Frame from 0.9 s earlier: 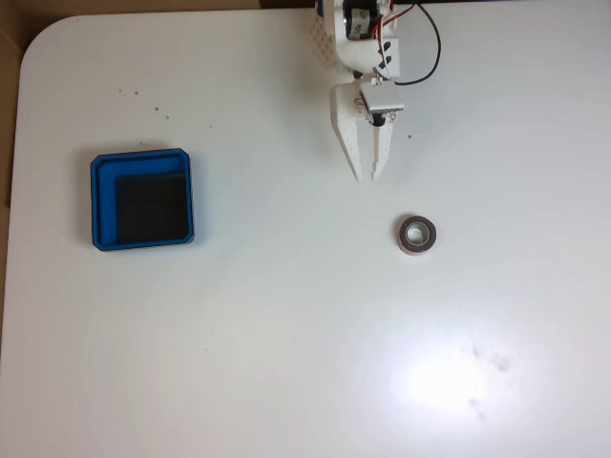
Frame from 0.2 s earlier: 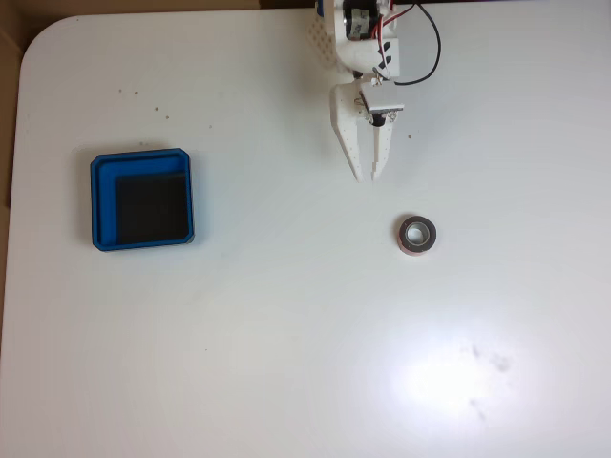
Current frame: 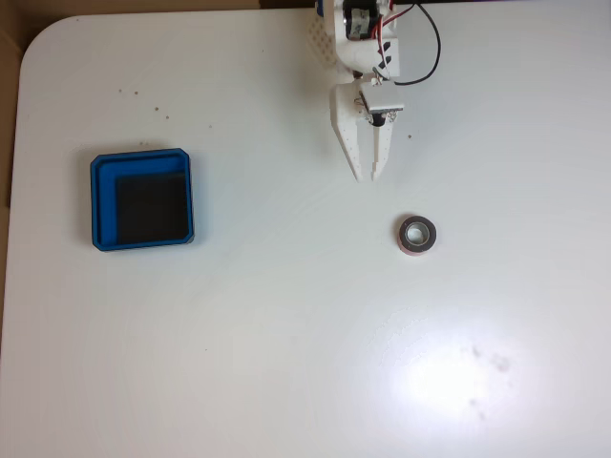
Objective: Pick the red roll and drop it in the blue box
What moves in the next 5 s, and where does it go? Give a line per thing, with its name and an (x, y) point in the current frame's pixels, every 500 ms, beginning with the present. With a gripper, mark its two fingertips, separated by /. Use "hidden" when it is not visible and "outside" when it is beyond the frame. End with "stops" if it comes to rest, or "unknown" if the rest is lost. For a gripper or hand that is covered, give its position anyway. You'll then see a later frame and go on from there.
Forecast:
red tape roll: (416, 235) (416, 235) (416, 235) (416, 235) (416, 235) (416, 235) (416, 235) (416, 235) (413, 233) (412, 230) (381, 222)
gripper: (366, 179)/(367, 179) (377, 178)/(378, 178) (415, 172)/(416, 172) (431, 197)/(432, 196) (423, 212)/(424, 212) (413, 228)/(414, 228) (412, 231)/(432, 234) (399, 249)/(419, 254) (389, 247)/(409, 251) (389, 246)/(402, 249) (389, 244)/(389, 245)

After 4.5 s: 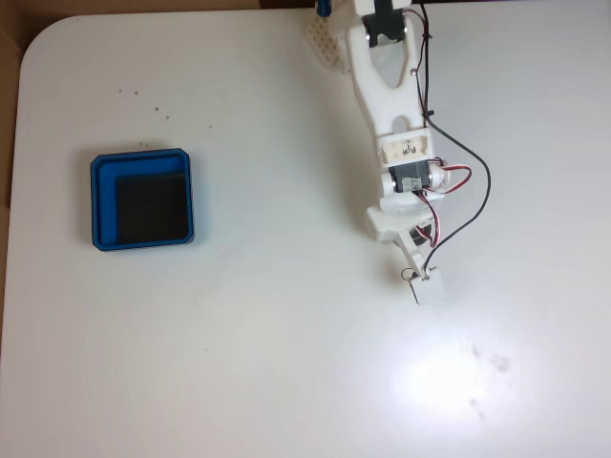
red tape roll: (412, 230) (381, 222) (349, 213) (268, 188) (169, 177) (126, 183) (137, 191) (143, 196) stops
gripper: (389, 246)/(402, 249) (389, 244)/(389, 245) (385, 237)/(386, 238) (244, 199)/(244, 200) (154, 169)/(155, 170) (101, 168)/(101, 169) (103, 170)/(104, 171) (102, 170)/(104, 182) (121, 155)/(125, 167) (243, 150)/(253, 157) (303, 166)/(316, 170)

